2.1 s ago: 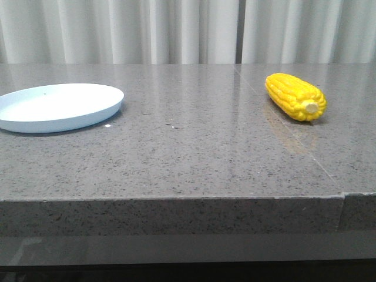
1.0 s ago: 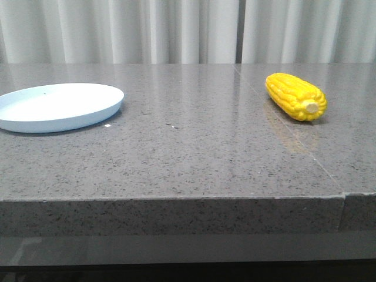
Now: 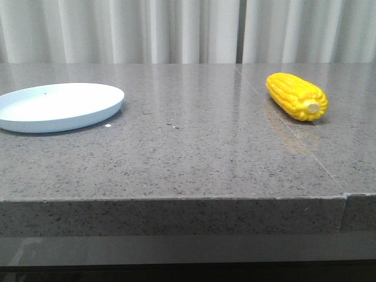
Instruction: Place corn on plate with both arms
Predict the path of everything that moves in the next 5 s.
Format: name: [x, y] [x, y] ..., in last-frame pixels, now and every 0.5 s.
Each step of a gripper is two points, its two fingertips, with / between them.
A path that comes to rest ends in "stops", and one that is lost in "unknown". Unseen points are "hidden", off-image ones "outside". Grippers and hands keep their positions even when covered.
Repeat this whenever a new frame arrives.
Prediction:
light blue plate: [57, 107] [57, 107] [57, 107] [57, 107] [58, 107] [91, 96] [153, 66] [178, 100] [179, 108] stops
robot's left gripper: outside outside outside outside/[8, 83] outside/[19, 104] [9, 101]/[12, 100] [99, 47]/[100, 47] [123, 84]/[125, 83] [72, 12]/[93, 9] outside outside

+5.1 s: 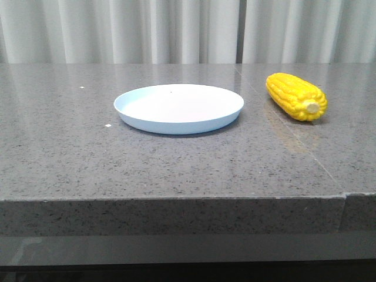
yellow corn cob: [296, 97] [296, 97] [296, 97] [296, 97] [292, 90] [243, 63] [208, 75] [188, 96] stops
robot's right gripper: outside outside outside [269, 69]/[308, 78] [270, 86]/[294, 91] [228, 37]/[252, 48] [178, 76]/[202, 88] [173, 66]/[207, 85] outside outside outside

